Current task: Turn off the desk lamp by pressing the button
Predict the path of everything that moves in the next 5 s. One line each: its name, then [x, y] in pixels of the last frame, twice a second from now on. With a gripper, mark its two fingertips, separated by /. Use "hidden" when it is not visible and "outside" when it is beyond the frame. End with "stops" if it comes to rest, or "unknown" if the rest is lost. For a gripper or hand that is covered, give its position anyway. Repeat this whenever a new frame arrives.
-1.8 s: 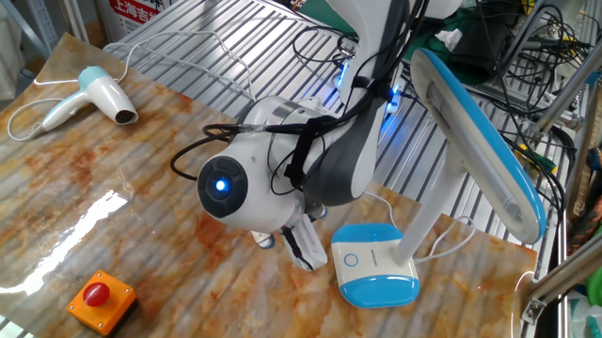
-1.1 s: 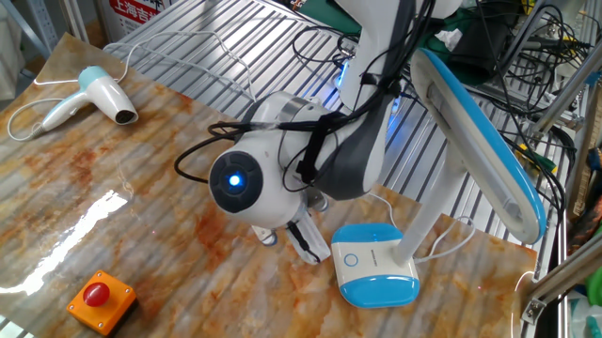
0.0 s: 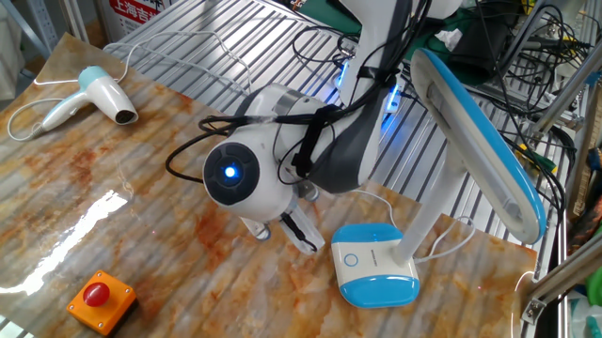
gripper: [293, 208]/[293, 208] [289, 207]/[289, 207] [288, 206]/[288, 206] [279, 204]/[279, 204] [277, 204]/[277, 204] [284, 205]/[284, 205] [283, 205]/[283, 205] [279, 206]/[279, 206] [282, 205]/[282, 205] [284, 206]/[284, 206] [282, 196]/[282, 196]

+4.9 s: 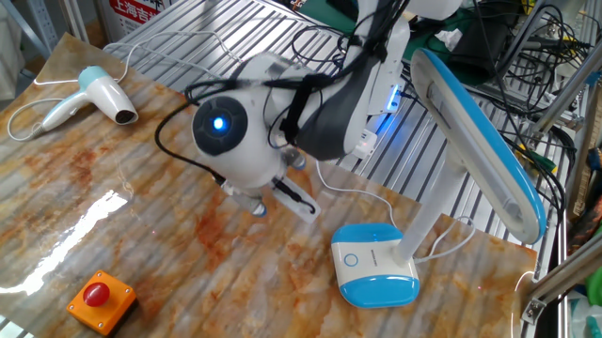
gripper: [282, 196]/[282, 196] [271, 179]/[271, 179] [267, 171]/[267, 171] [262, 166]/[262, 166] [261, 166]/[261, 166] [258, 155]/[258, 155] [255, 144]/[255, 144] [253, 127]/[253, 127] [254, 121]/[254, 121] stops

